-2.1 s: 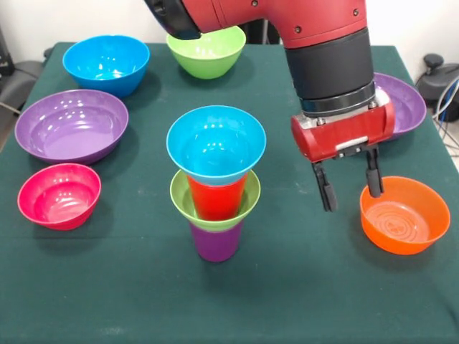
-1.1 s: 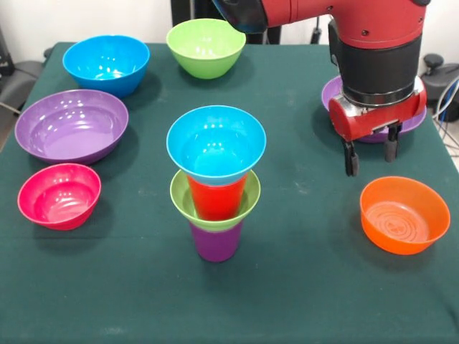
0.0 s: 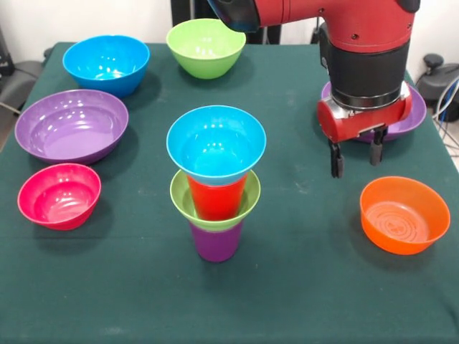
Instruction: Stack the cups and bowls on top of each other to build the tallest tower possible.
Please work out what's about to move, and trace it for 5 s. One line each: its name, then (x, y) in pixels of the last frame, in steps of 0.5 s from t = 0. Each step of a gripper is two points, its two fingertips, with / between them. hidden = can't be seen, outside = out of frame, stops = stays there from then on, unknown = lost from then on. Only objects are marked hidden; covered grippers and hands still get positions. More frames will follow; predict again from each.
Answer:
gripper: (376, 164)/(348, 173) (373, 168)/(346, 177) (373, 176)/(346, 186) (372, 183)/(345, 192) (377, 188)/(349, 198) (390, 199)/(361, 208) (390, 209)/(363, 218) (387, 216)/(360, 225) (373, 220)/(347, 228) (362, 227)/(362, 227) (364, 225)/(364, 225)

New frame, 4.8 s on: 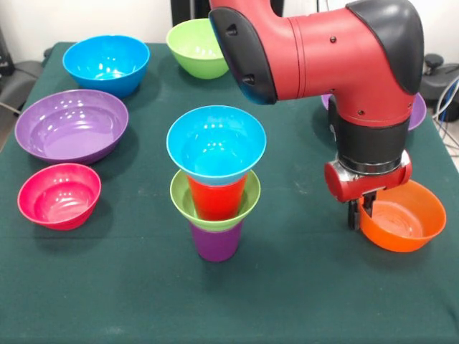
orange bowl: (401, 214) (409, 209) (425, 205) (424, 204) (416, 205) (410, 207) (405, 210) (402, 211) (403, 211) (401, 214) (393, 221)
gripper: (364, 226)/(364, 226) (368, 224)/(368, 224) (391, 221)/(391, 221) (391, 220)/(391, 220) (377, 220)/(377, 220) (372, 221)/(372, 221) (368, 223)/(368, 223) (366, 225)/(366, 225) (366, 225)/(366, 225) (368, 224)/(363, 225) (380, 221)/(351, 228)

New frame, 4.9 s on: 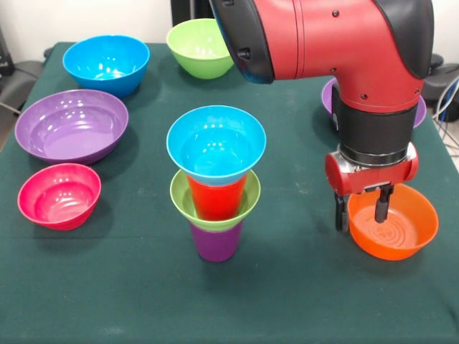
orange bowl: (393, 221) (393, 221) (393, 221) (397, 222) (398, 223) (398, 223) (398, 223) (398, 223) (398, 223) (393, 225) (395, 231)
gripper: (380, 221)/(351, 228) (381, 222)/(352, 228) (377, 225)/(355, 230) (364, 226)/(364, 226) (363, 226)/(363, 226) (367, 225)/(358, 227) (376, 223)/(348, 229) (374, 224)/(346, 230) (367, 228)/(339, 233) (357, 229)/(330, 235) (358, 231)/(332, 237)

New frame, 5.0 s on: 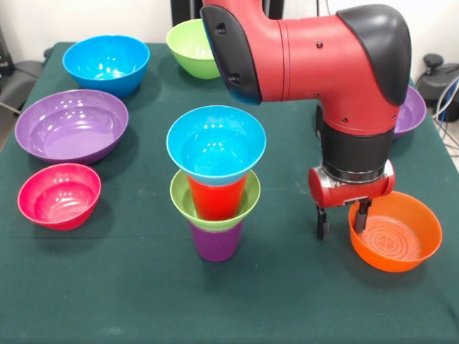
orange bowl: (395, 231) (395, 231) (395, 231) (395, 231) (395, 231) (395, 231) (395, 231) (395, 231) (395, 231) (395, 238) (395, 243)
gripper: (358, 231)/(331, 237) (358, 232)/(332, 237) (359, 232)/(332, 238) (360, 232)/(334, 238) (365, 232)/(338, 238) (367, 233)/(340, 238) (368, 234)/(341, 240) (370, 240)/(343, 246) (370, 242)/(342, 248) (367, 243)/(348, 247) (360, 244)/(360, 244)

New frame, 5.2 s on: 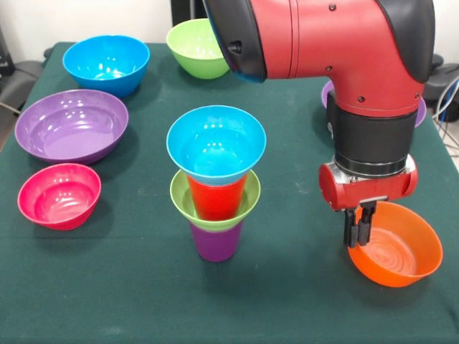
orange bowl: (395, 244) (395, 241) (398, 227) (414, 204) (426, 181) (439, 147) (445, 124) (454, 99) (451, 76) (433, 60) (405, 60)
gripper: (361, 244)/(361, 244) (364, 239)/(364, 239) (376, 214)/(376, 214) (393, 186)/(393, 186) (403, 163)/(403, 163) (412, 131)/(412, 131) (413, 105)/(413, 105) (422, 83)/(422, 83) (419, 59)/(419, 59) (389, 49)/(389, 49) (358, 55)/(358, 55)

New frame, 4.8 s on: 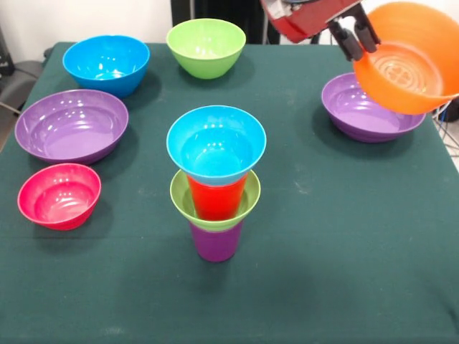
orange bowl: (412, 58) (387, 66) (370, 66) (377, 50) (354, 62) (327, 73) (305, 71) (294, 66) (292, 65) (298, 66) (287, 66)
gripper: (372, 49)/(372, 49) (342, 61)/(342, 61) (323, 64)/(323, 64) (328, 48)/(328, 48) (317, 43)/(317, 43) (279, 67)/(279, 67) (256, 68)/(256, 68) (245, 64)/(245, 64) (242, 62)/(242, 62) (252, 66)/(252, 66) (248, 62)/(248, 62)

